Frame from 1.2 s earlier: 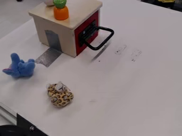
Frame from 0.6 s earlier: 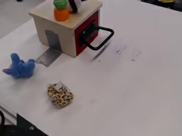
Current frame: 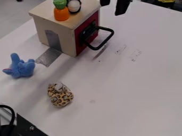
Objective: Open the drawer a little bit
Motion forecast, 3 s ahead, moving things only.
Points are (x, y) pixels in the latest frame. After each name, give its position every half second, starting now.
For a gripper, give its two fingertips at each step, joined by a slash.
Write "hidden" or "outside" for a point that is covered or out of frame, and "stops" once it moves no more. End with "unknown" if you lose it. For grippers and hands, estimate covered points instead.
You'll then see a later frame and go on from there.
red-fronted wooden drawer with black handle: (77, 31) (77, 31) (77, 31) (77, 31) (83, 33) stops
black robot gripper: (104, 6)/(119, 15) (102, 31)/(117, 40) (97, 53)/(113, 61) (97, 53)/(107, 58) (104, 58)/(109, 60) stops

